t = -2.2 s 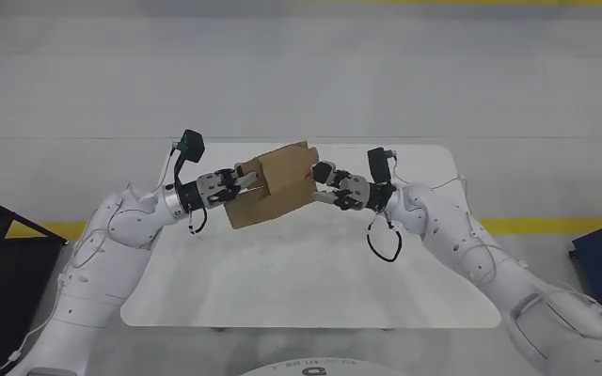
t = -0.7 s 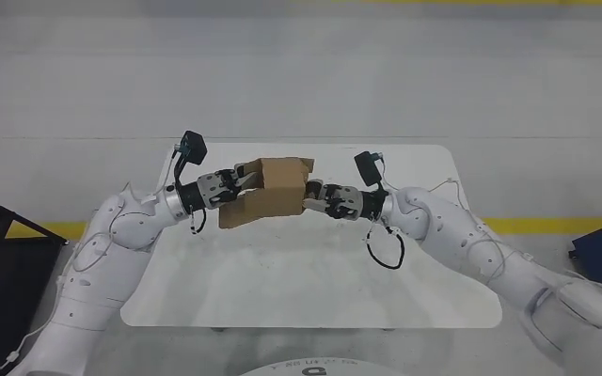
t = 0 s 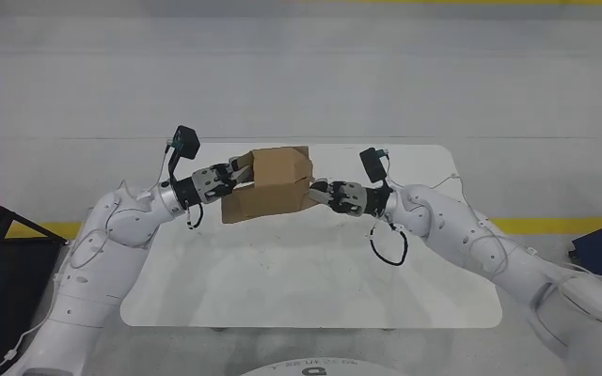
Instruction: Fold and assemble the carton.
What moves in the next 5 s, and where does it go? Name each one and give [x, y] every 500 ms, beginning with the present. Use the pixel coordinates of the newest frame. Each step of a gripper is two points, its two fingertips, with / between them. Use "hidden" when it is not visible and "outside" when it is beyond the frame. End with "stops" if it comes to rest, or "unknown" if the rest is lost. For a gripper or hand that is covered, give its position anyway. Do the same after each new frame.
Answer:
brown cardboard carton: [272, 182] [272, 182] [271, 189] [272, 176] [273, 168] [274, 165] [272, 168] [267, 176] [262, 183] [254, 187] [245, 189]
robot's left gripper: [255, 168]/[255, 168] [254, 162]/[261, 175] [244, 158]/[263, 197] [229, 154]/[251, 197] [187, 159]/[210, 200] [209, 173]/[193, 204] [221, 182]/[178, 174] [231, 187]/[193, 172] [244, 190]/[216, 178] [240, 186]/[239, 185] [229, 181]/[228, 181]
robot's right gripper: [307, 191]/[307, 191] [311, 188]/[311, 188] [311, 187]/[310, 186] [312, 174]/[312, 174] [312, 167]/[312, 167] [314, 163]/[313, 163] [312, 167]/[312, 167] [307, 174]/[307, 174] [301, 180]/[301, 180] [298, 182]/[298, 182] [310, 184]/[303, 165]

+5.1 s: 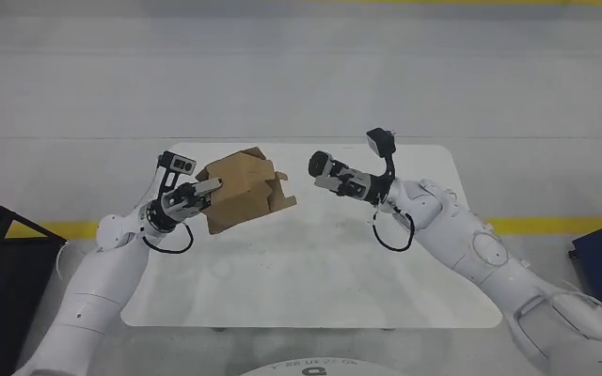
brown cardboard carton: [243, 189] [258, 198] [258, 195] [257, 191] [256, 187] [249, 180] [240, 172] [240, 167] [253, 167] [260, 174] [262, 179]
robot's left gripper: [224, 181]/[224, 180] [249, 196]/[249, 196] [252, 194]/[252, 194] [257, 188]/[257, 188] [257, 185]/[257, 185] [244, 185]/[244, 185] [236, 171]/[236, 170] [200, 140]/[199, 139] [234, 148]/[234, 148] [254, 157]/[253, 157] [255, 158]/[255, 158]
robot's right gripper: [318, 182]/[311, 159] [299, 189]/[314, 155] [293, 183]/[314, 151] [289, 189]/[299, 156] [283, 184]/[296, 154] [292, 172]/[304, 143] [323, 154]/[325, 137] [335, 154]/[334, 137] [308, 167]/[321, 143] [297, 164]/[313, 139] [291, 165]/[307, 139]

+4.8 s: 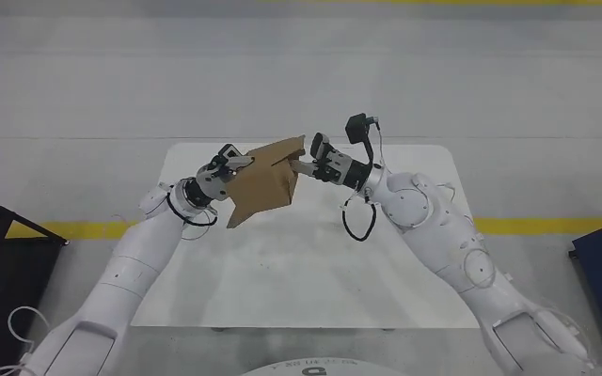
brown cardboard carton: [263, 180] [260, 174] [262, 180] [257, 177] [252, 175] [247, 172] [249, 176] [251, 180] [252, 183] [257, 184] [260, 190]
robot's left gripper: [257, 159]/[256, 159] [253, 156]/[252, 155] [255, 162]/[254, 161] [255, 156]/[254, 156] [252, 161]/[251, 160] [234, 155]/[233, 155] [257, 171]/[257, 171] [256, 178]/[255, 177] [242, 169]/[241, 168] [250, 172]/[249, 172] [253, 178]/[252, 177]
robot's right gripper: [291, 166]/[309, 140] [290, 170]/[308, 140] [286, 177]/[305, 145] [284, 185]/[303, 150] [289, 173]/[313, 142] [320, 185]/[327, 154] [292, 192]/[306, 158] [281, 189]/[303, 155] [306, 179]/[318, 146] [287, 201]/[304, 158] [282, 190]/[307, 154]

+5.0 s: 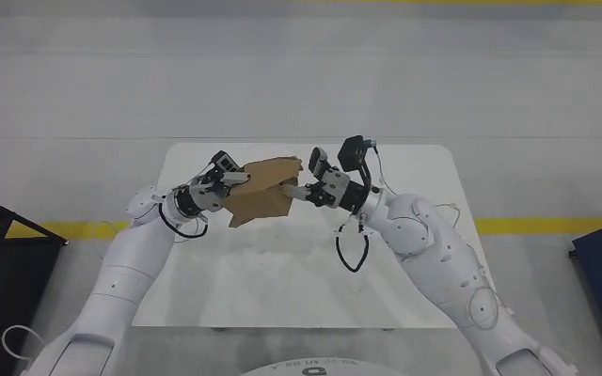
robot's left gripper: [253, 178]/[252, 177] [244, 177]/[244, 176] [247, 180]/[246, 179] [249, 182]/[248, 182] [248, 178]/[247, 178] [251, 181]/[251, 180] [250, 179]/[250, 179] [250, 179]/[249, 178] [247, 176]/[247, 176] [242, 171]/[242, 170] [243, 170]/[242, 169]
robot's right gripper: [282, 190]/[307, 154] [295, 176]/[317, 143] [289, 172]/[311, 143] [275, 190]/[300, 154] [302, 196]/[317, 151] [283, 205]/[307, 155] [278, 189]/[288, 170] [269, 191]/[279, 173] [275, 182]/[281, 166] [305, 153]/[309, 142] [287, 181]/[287, 169]

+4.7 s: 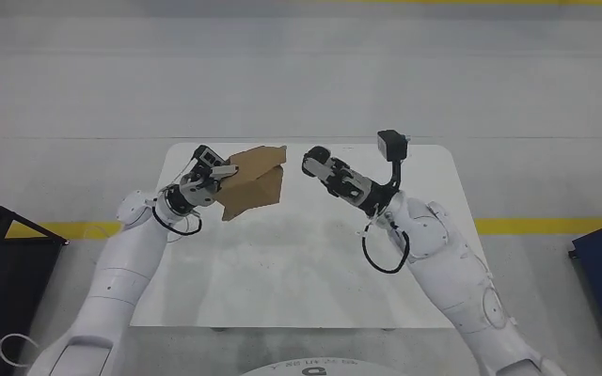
robot's left gripper: [241, 169]/[240, 168] [245, 172]/[244, 171] [248, 174]/[247, 174] [249, 180]/[248, 180] [244, 180]/[244, 179] stops
robot's right gripper: [306, 162]/[306, 154] [283, 179]/[282, 170] [288, 176]/[284, 170] [277, 173]/[275, 172] [277, 170]/[276, 169] [289, 170]/[282, 165] [299, 154]/[289, 152] [287, 166]/[278, 170] [303, 166]/[286, 173] [290, 171]/[278, 178] [288, 167]/[279, 174]

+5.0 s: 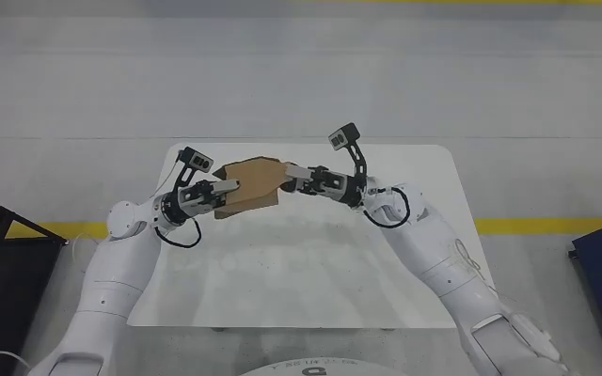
robot's right gripper: [288, 167]/[279, 174] [293, 166]/[283, 171] [296, 167]/[283, 171] [289, 162]/[276, 167] [288, 160]/[274, 169] [282, 164]/[269, 177] [280, 164]/[273, 174] [280, 170]/[280, 172] [277, 185]/[285, 178] [266, 186]/[280, 180] [258, 183]/[278, 176]

